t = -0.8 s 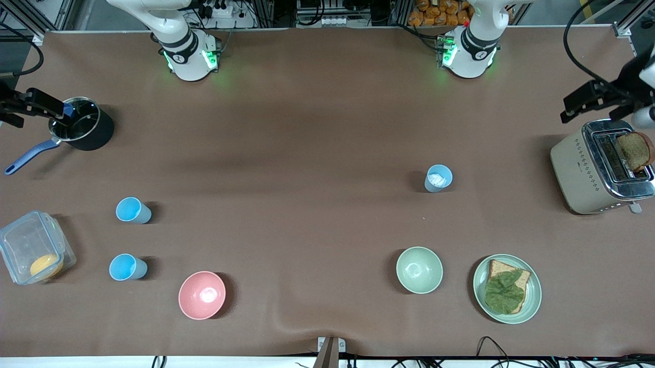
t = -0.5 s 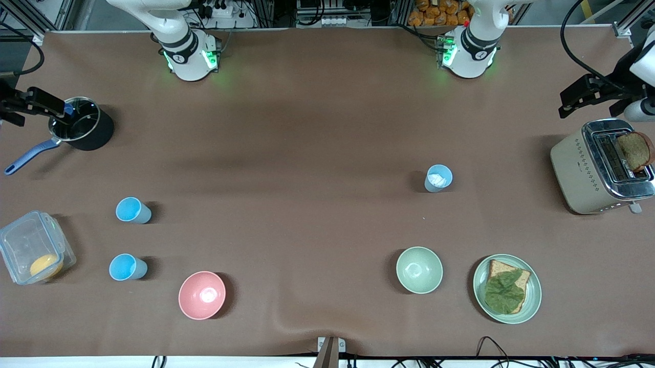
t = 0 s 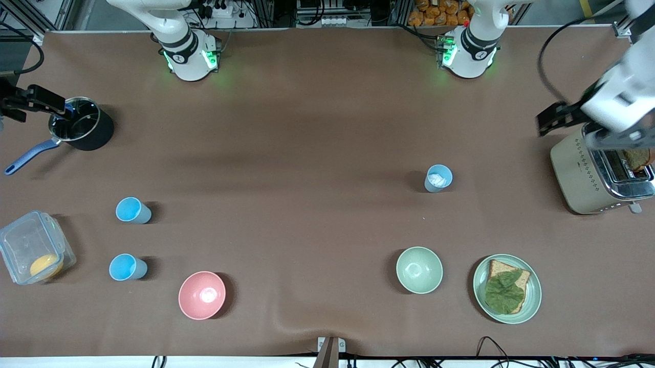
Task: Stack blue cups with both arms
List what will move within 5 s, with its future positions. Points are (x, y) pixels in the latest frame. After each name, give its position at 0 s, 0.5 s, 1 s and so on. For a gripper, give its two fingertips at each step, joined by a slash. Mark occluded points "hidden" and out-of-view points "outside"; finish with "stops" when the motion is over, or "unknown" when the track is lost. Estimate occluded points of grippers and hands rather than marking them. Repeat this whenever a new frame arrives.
pale blue cup with white contents: (438, 179) (438, 179) (438, 179) (438, 179) (422, 174) (377, 158) (325, 144) (312, 143) (310, 147) hidden (312, 152)
blue cup: (133, 211) (133, 211) (133, 211) (133, 211) (133, 211) (133, 211) (138, 203) (164, 184) (198, 169) (222, 161) (245, 158)
robot's left gripper: (543, 133)/(586, 131) (483, 154)/(516, 153) (455, 169)/(483, 169) (442, 174)/(461, 175) (445, 176)/(446, 176) (383, 155)/(384, 155) (334, 141)/(335, 140) (318, 137)/(319, 137) (318, 144)/(319, 144) (315, 153)/(326, 150) (318, 167)/(346, 157)
robot's right gripper: (28, 118)/(70, 117) (55, 135)/(89, 136) (92, 175)/(120, 177) (100, 195)/(127, 196) (101, 211)/(129, 210) (114, 211)/(132, 210) (127, 202)/(128, 202) (153, 181)/(154, 181) (188, 168)/(189, 168) (211, 158)/(212, 158) (234, 156)/(235, 156)

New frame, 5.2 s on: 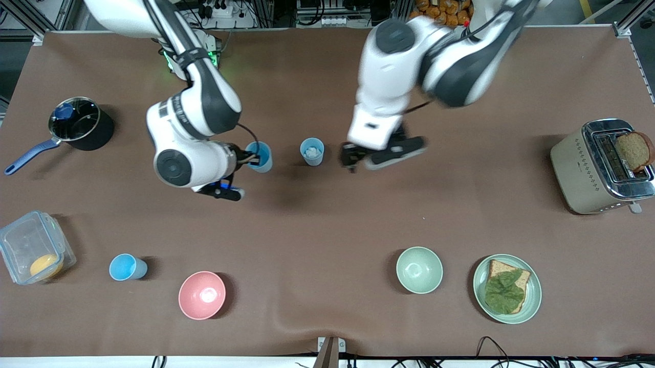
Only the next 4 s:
blue cup: (259, 156) (297, 146) (310, 142) stops
robot's left gripper: (352, 171)/(384, 159) (484, 186)/(523, 178) (536, 167)/(577, 162) (546, 146)/(590, 140) (564, 144)/(608, 137) (569, 140)/(612, 132) (574, 136)/(618, 128) (569, 137)/(613, 130) (560, 130)/(603, 124)
robot's right gripper: (249, 154)/(250, 154) (290, 141)/(291, 141) (300, 137)/(301, 138) (302, 135)/(303, 136) (302, 138)/(305, 139) (246, 144)/(270, 151) (153, 159)/(183, 162) (96, 155)/(128, 155) (51, 135)/(90, 134)

